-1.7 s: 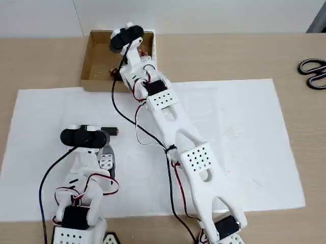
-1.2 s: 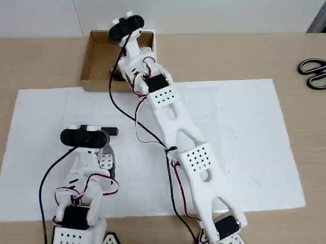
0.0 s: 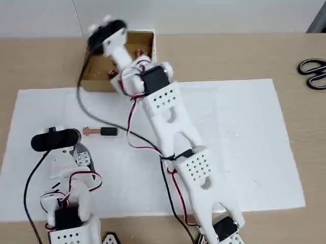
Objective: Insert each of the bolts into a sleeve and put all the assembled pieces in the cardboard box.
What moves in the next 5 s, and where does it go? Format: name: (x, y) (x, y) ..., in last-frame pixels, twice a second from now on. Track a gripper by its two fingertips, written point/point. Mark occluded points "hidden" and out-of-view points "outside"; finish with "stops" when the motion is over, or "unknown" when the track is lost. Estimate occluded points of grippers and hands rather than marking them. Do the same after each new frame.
copper bolt: (101, 131) (101, 131) (101, 131) (101, 131) (101, 131) (101, 131) (101, 132) (102, 134) (105, 136) (107, 138) (109, 138)
white paper sheet: (142, 151) (142, 151) (142, 151) (142, 151) (142, 151) (142, 151) (142, 151) (143, 151) (147, 151) (150, 151) (152, 151)
left gripper: (71, 131)/(75, 130) (61, 134)/(65, 133) (51, 138)/(55, 137) (49, 139)/(53, 137) (45, 142)/(49, 140) outside outside outside outside outside outside
right gripper: (118, 83)/(135, 71) (113, 111)/(124, 95) (107, 138)/(113, 119) (106, 146)/(110, 125) (107, 145)/(110, 125) (107, 142)/(110, 124) (107, 141)/(110, 125) (109, 141)/(111, 127) (111, 143)/(114, 130) (114, 145)/(116, 134) (116, 145)/(118, 134)

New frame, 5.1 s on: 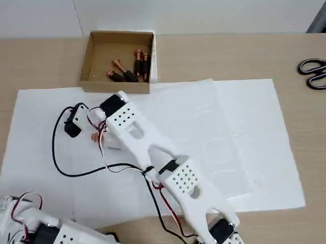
copper bolt: (109, 138) (113, 141) (117, 145) (119, 147) stops
left gripper: outside (13, 160)/(16, 157) (23, 152)/(26, 149) (39, 144)/(43, 142) (66, 135)/(70, 135) (77, 133)/(81, 132) (78, 133)/(82, 133) (79, 134)/(83, 133) (78, 135)/(82, 134) (71, 136)/(76, 136) (75, 132)/(80, 133)
right gripper: (116, 144)/(118, 134) (122, 147)/(124, 137) (132, 151)/(134, 140) (143, 145)/(147, 135) (158, 125)/(165, 117) (167, 115)/(176, 109) (172, 113)/(181, 107) (176, 111)/(186, 106) (187, 108)/(198, 104) (194, 113)/(207, 110) (195, 118)/(208, 114)

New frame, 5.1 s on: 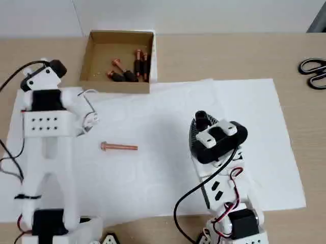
copper bolt: (119, 147) (119, 147) (119, 147) (119, 147) (119, 147) (119, 147) (119, 147) (117, 141) (106, 123) (98, 107) (109, 92)
black sleeve: (202, 119) (202, 119) (201, 120) (200, 120) (200, 122) (200, 123) (200, 124) (199, 124) (195, 124) (177, 121) (183, 117)
left gripper: (77, 131)/(81, 132) (104, 145)/(108, 146) (103, 147)/(108, 147) (105, 149)/(121, 132) (107, 152)/(119, 135) (109, 156)/(117, 139) (111, 153)/(115, 142) (109, 145)/(112, 138) (96, 124)/(100, 118) (88, 104)/(93, 99) (97, 83)/(104, 78)
right gripper: (195, 119)/(208, 114) (194, 119)/(207, 114) (194, 120)/(206, 115) (193, 120)/(206, 115) (193, 122)/(206, 117) (193, 124)/(206, 119) (193, 124)/(206, 119) (193, 124)/(206, 119) (188, 124)/(201, 119) (170, 121)/(182, 114) (175, 116)/(187, 109)

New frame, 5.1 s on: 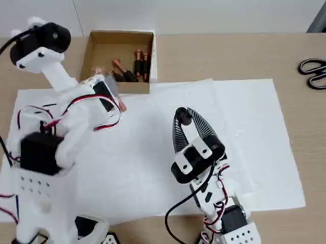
copper bolt: (111, 89) (108, 89) (105, 89) (118, 90) (136, 93) (147, 95) (157, 99) (159, 101) (164, 105) (169, 114) (170, 117)
black sleeve: (184, 116) (184, 115) (184, 115) (184, 114) (184, 114) (178, 117) (176, 119) (172, 118) (171, 120) stops
left gripper: (99, 79)/(106, 74) (96, 81)/(105, 76) (92, 84)/(104, 78) (106, 85)/(119, 80) (123, 86)/(137, 81) (134, 87)/(150, 84) (145, 91)/(161, 88) (146, 92)/(162, 89) (151, 96)/(168, 95) (158, 106)/(172, 107) (160, 107)/(174, 111)
right gripper: (176, 115)/(188, 108) (176, 114)/(189, 107) (176, 113)/(189, 106) (176, 113)/(190, 106) (176, 113)/(190, 106) (170, 116)/(184, 109) (168, 118)/(181, 110) (164, 118)/(177, 109) (162, 120)/(174, 111) stops

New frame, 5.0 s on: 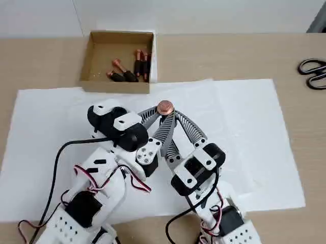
copper bolt: (170, 117) (171, 119) (170, 122) (170, 125) (170, 125) (169, 125) (169, 124) (173, 123) (177, 121) (181, 119) (180, 115)
black sleeve: (170, 121) (169, 121) (167, 123) (168, 123) (168, 123) (168, 123) (168, 123) (172, 120) (176, 119) (180, 117) (180, 113)
left gripper: (160, 107)/(174, 111) (161, 107)/(176, 112) (159, 110)/(175, 115) (157, 111)/(176, 120) (157, 106)/(178, 117) (158, 99)/(180, 111) (99, 71)/(124, 74) (87, 78)/(91, 79) (83, 97)/(88, 97) (80, 115)/(84, 115) (80, 126)/(84, 126)
right gripper: (161, 120)/(175, 110) (161, 120)/(175, 110) (159, 121)/(173, 112) (159, 122)/(173, 112) (159, 122)/(173, 113) (158, 123)/(172, 113) (158, 123)/(172, 113) (163, 120)/(177, 110) (167, 118)/(181, 109) (171, 116)/(185, 107) (171, 113)/(185, 104)

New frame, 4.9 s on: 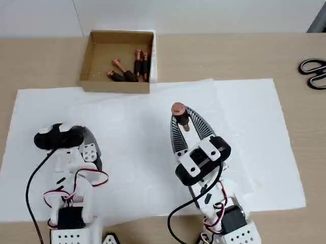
copper bolt: (182, 118) (175, 102) (170, 91) hidden (148, 47) (146, 50) (144, 55) (142, 60) stops
black sleeve: (181, 116) (174, 100) (170, 90) (143, 52) (146, 48) hidden hidden hidden (141, 69) hidden hidden
right gripper: (172, 115)/(186, 107) (166, 102)/(180, 94) (154, 79)/(166, 72) (140, 58)/(152, 53) (140, 50)/(152, 46) (141, 49)/(154, 46) (140, 53)/(156, 50) (139, 56)/(157, 53) (142, 53)/(164, 50) (142, 74)/(162, 67) (142, 75)/(162, 68)

